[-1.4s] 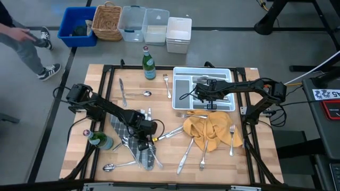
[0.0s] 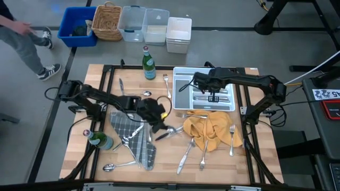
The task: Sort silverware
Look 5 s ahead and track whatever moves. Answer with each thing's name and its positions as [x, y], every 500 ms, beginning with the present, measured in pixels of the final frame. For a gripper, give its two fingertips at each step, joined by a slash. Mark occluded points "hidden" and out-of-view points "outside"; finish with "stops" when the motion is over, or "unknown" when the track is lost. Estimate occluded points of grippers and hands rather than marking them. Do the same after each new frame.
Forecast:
silver spoon: [165, 125] [176, 112] [187, 99] [198, 88] [206, 89] [208, 90] stops
robot's left gripper: [168, 128]/[168, 128] [174, 105]/[174, 105] [182, 86]/[182, 86] [197, 86]/[197, 86] [196, 86]/[196, 86] [194, 88]/[194, 88] [194, 89]/[194, 89] [193, 89]/[195, 89] [195, 89]/[196, 89] [187, 86]/[188, 86] [173, 82]/[174, 83]
robot's right gripper: [214, 87]/[214, 86] [219, 84]/[220, 83] [220, 79]/[221, 79] [219, 79]/[220, 78] [216, 79]/[217, 78] [207, 79]/[208, 78] [206, 79]/[207, 78] [206, 79]/[207, 78] [207, 90]/[208, 89] [207, 108]/[208, 107] [200, 116]/[201, 116]

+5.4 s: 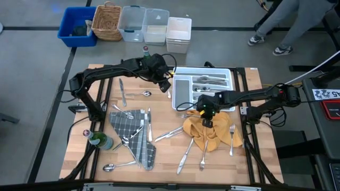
robot's left gripper: [168, 82]/[169, 83] [165, 82]/[166, 83] [163, 83]/[164, 84] [163, 83]/[164, 84] [163, 83]/[164, 84] [163, 83]/[164, 84] [163, 83]/[164, 84] [163, 83]/[164, 84] [163, 83]/[164, 84] [165, 89]/[166, 90] [165, 107]/[165, 109]

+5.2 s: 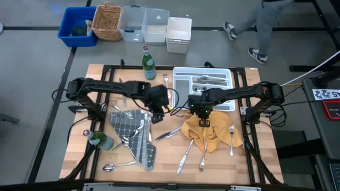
silver fork: [190, 115] [189, 114] [188, 114] [188, 113] [190, 108] [195, 97] [202, 84] [208, 81] stops
robot's left gripper: [164, 114]/[164, 116] [179, 122]/[179, 125] [188, 124]/[189, 126] [183, 129]/[184, 131] [183, 129]/[183, 131] [186, 129]/[187, 131] [187, 129]/[187, 131] [187, 127]/[188, 129] [187, 127]/[188, 129] [190, 125]/[191, 127] [179, 110]/[180, 111]
robot's right gripper: [200, 118]/[200, 118] [200, 118]/[200, 117] [198, 117]/[198, 116] [199, 118]/[199, 117] [202, 115]/[202, 114] [213, 96]/[213, 96] [216, 84]/[216, 83] [220, 84]/[220, 83] [219, 83]/[219, 81] stops

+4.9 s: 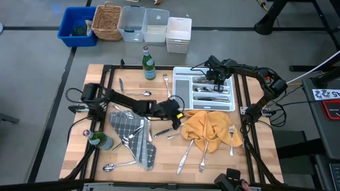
small silver spoon: [139, 94] hidden [139, 94] [139, 94] [139, 94] [141, 92] [144, 91] [152, 86] [163, 78] [170, 71] [170, 70]
robot's left gripper: [184, 114]/[184, 115] [159, 96]/[160, 98] [142, 89]/[144, 91] [141, 90]/[143, 94] [142, 91]/[144, 95] [143, 93]/[143, 94] [145, 94]/[145, 94] [154, 90]/[154, 90] [174, 78]/[175, 79] [174, 70]/[174, 70] [172, 67]/[172, 67]
robot's right gripper: [218, 82]/[218, 80] [215, 84]/[216, 82] [214, 85]/[215, 83] [214, 85]/[215, 83] [214, 85]/[216, 83] [214, 86]/[216, 84] [219, 88]/[221, 86] [213, 91]/[215, 89] [202, 88]/[203, 86] [187, 77]/[187, 75] [176, 73]/[178, 71]

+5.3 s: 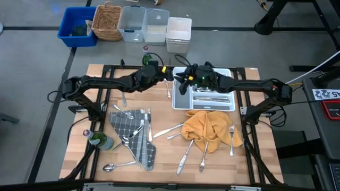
small silver spoon: [170, 70] [171, 71] [172, 71] [172, 72] [172, 74] [176, 77] [192, 83] [207, 88] stops
robot's left gripper: [172, 68]/[172, 68] [174, 70]/[174, 70] [175, 71]/[176, 71] [176, 72]/[177, 72] [176, 72]/[176, 72] [175, 76]/[177, 77] [174, 82]/[176, 83] [171, 84]/[174, 86] [164, 87]/[167, 89] [144, 91]/[147, 93] [125, 96]/[128, 97]
robot's right gripper: [174, 77]/[176, 74] [175, 75]/[177, 73] [175, 75]/[177, 73] [175, 75]/[176, 73] [175, 75]/[175, 75] [178, 80]/[178, 79] [201, 82]/[201, 81] [211, 90]/[211, 89] [210, 92]/[210, 90] [209, 90]/[210, 88] [209, 90]/[210, 88]

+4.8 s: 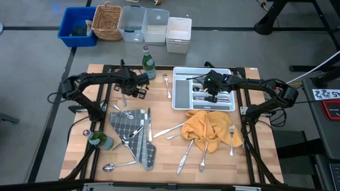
silver table knife: [123, 92] [123, 92] [123, 92] [123, 92] [123, 92] [123, 92] [124, 92] [128, 93] [134, 95] [146, 99] [159, 98]
robot's left gripper: [129, 94]/[133, 95] [122, 96]/[125, 96] [121, 92]/[125, 92] [123, 91]/[126, 91] [122, 92]/[125, 92] [121, 95]/[123, 94] [123, 94]/[124, 94] [127, 93]/[127, 93] [133, 99]/[134, 99] [146, 102]/[146, 101] [161, 101]/[161, 101]
robot's right gripper: [209, 90]/[210, 88] [209, 90]/[210, 88] [209, 90]/[210, 88] [209, 90]/[210, 88] [209, 90]/[210, 88] [209, 90]/[210, 88] [209, 90]/[210, 88] [209, 90]/[210, 88] [207, 92]/[208, 90] [206, 91]/[207, 89] [198, 86]/[199, 84]

